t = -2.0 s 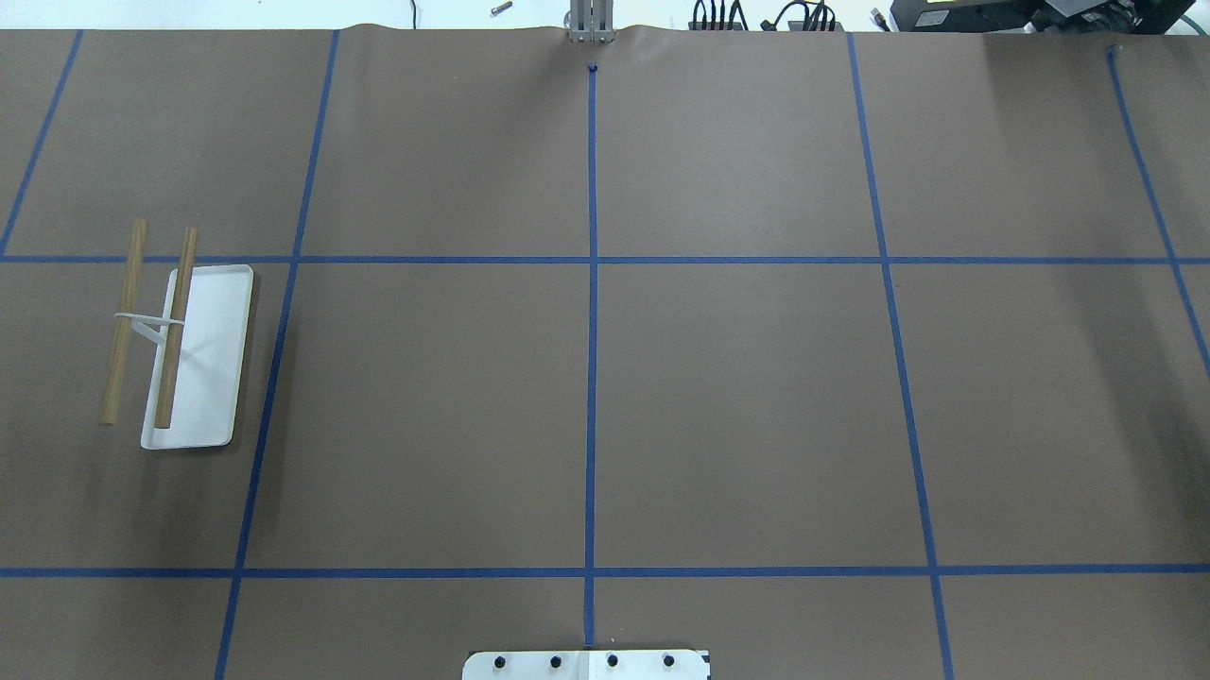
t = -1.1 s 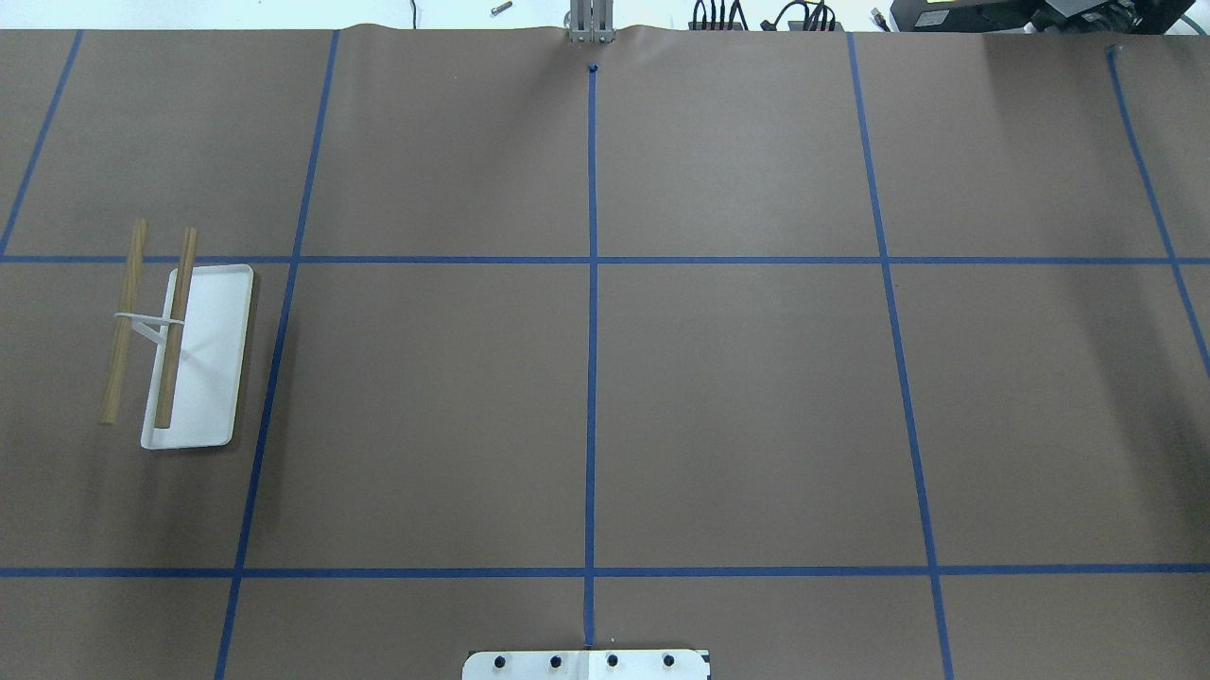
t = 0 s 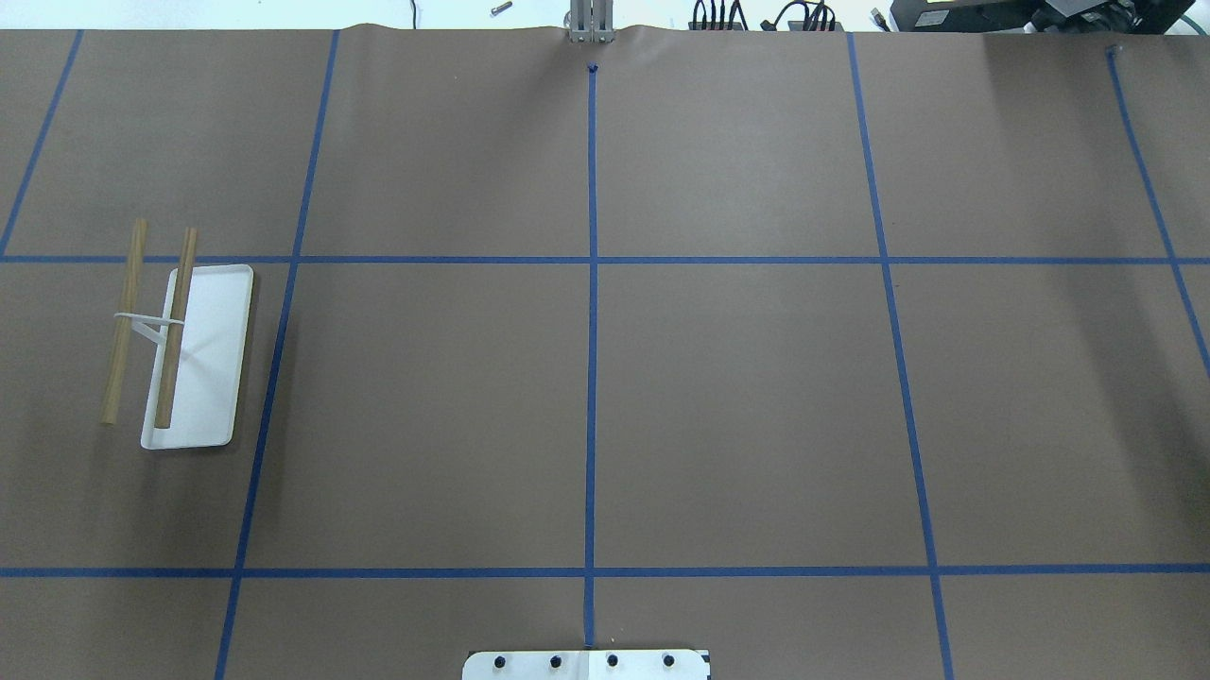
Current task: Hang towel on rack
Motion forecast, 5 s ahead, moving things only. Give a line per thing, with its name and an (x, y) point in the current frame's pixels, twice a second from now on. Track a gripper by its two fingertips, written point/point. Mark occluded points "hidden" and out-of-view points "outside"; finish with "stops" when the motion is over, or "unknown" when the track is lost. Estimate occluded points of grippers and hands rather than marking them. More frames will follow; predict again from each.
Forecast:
blue and grey towel: hidden hidden hidden hidden hidden hidden hidden hidden hidden (1168, 161) (1068, 164)
robot's right gripper: outside outside outside outside outside outside outside outside outside outside (1119, 140)/(1122, 139)

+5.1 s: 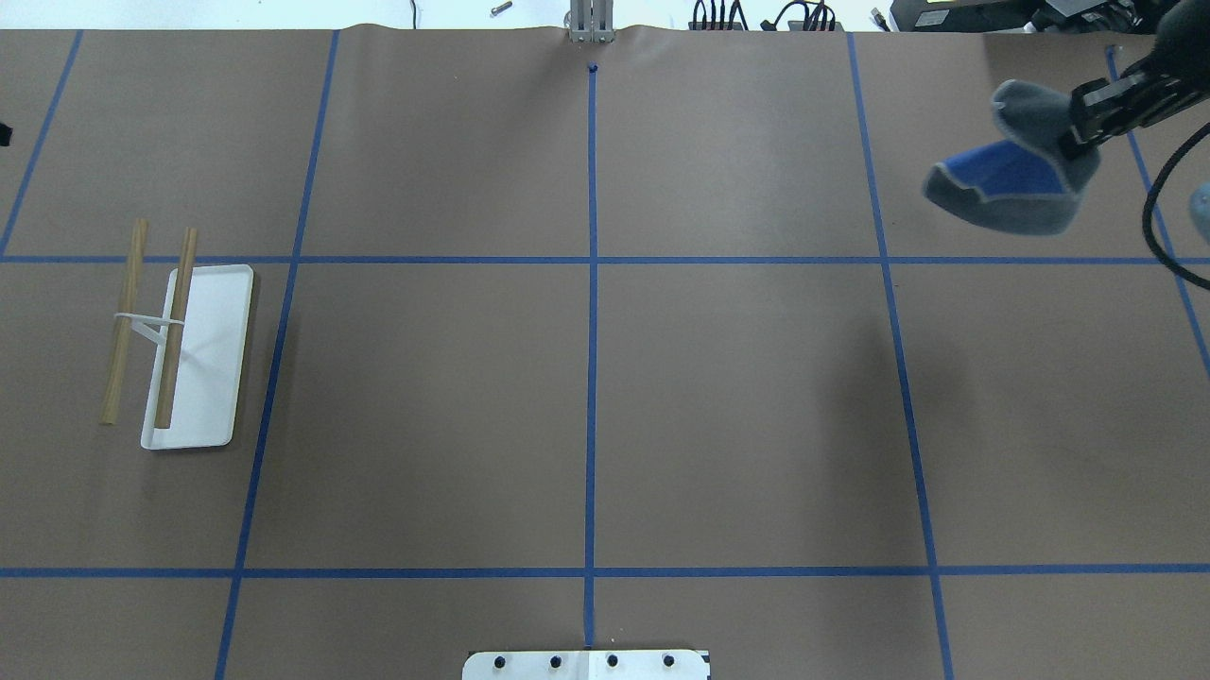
blue and grey towel: (1017, 166) (888, 213) (836, 230) (799, 238) (781, 229) (782, 228) (786, 227) (791, 234) (768, 255) (558, 188) (384, 171)
robot's left gripper: outside/(24, 135) (253, 145)/(321, 115) (460, 177)/(526, 127) (570, 228)/(632, 179) (608, 238)/(670, 192) (651, 234)/(710, 171) (703, 233)/(737, 189) (722, 209)/(723, 208) (707, 183)/(708, 182) (591, 113)/(592, 111) (382, 94)/(383, 93)
robot's right gripper: (1058, 154)/(1061, 153) (920, 206)/(923, 205) (841, 249)/(844, 249) (829, 242)/(832, 241) (811, 235)/(815, 234) (812, 233)/(815, 233) (818, 234)/(821, 234) (826, 240)/(830, 240) (828, 258)/(852, 255) (888, 278)/(978, 270) (983, 263)/(1080, 246)

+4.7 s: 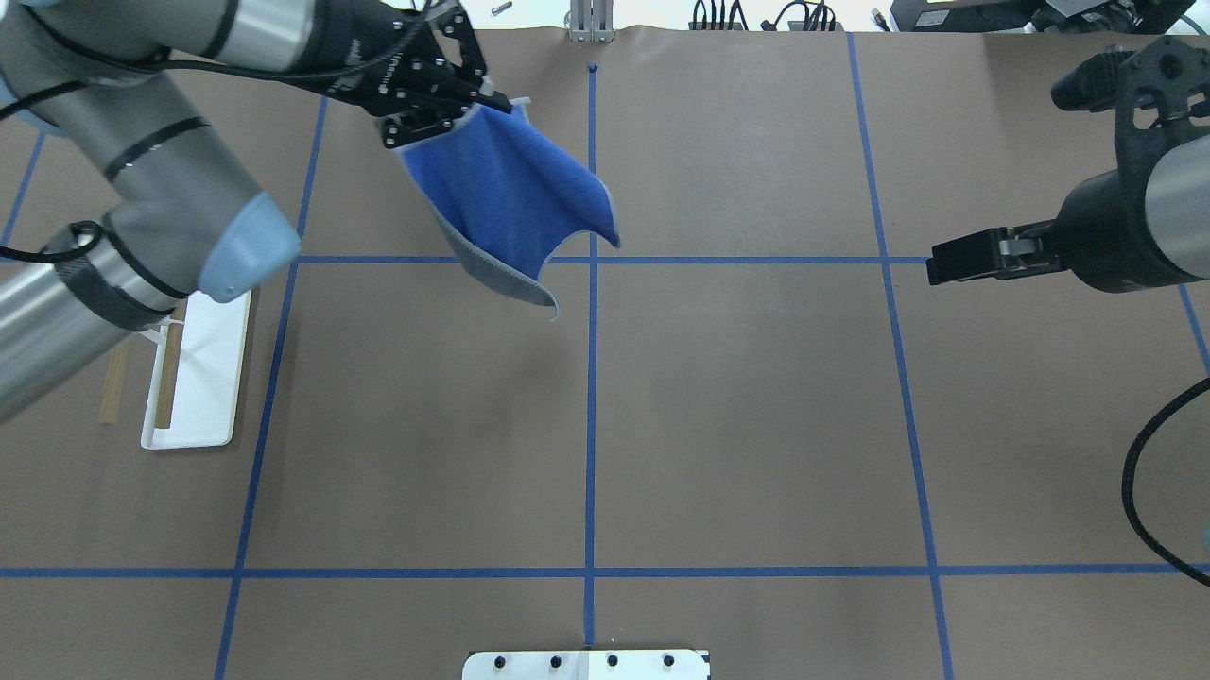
blue and grey towel: (507, 198) (292, 150) (190, 217) (147, 282) (134, 308) (129, 311) (135, 312) (142, 313) stops
robot's left gripper: (508, 110)/(508, 108) (294, 92)/(294, 91) (185, 155)/(186, 154) (101, 237)/(102, 237) (55, 284)/(55, 284) (40, 296)/(41, 296) (33, 287)/(43, 283) outside/(1, 263) outside outside outside
robot's right gripper: (930, 273)/(1025, 263) (1010, 253)/(1106, 232) (1061, 231)/(1152, 208) (1084, 220)/(1172, 199) (1091, 213)/(1179, 193) (1090, 213)/(1178, 193) (1096, 212)/(1183, 196) (1165, 237)/outside outside outside outside

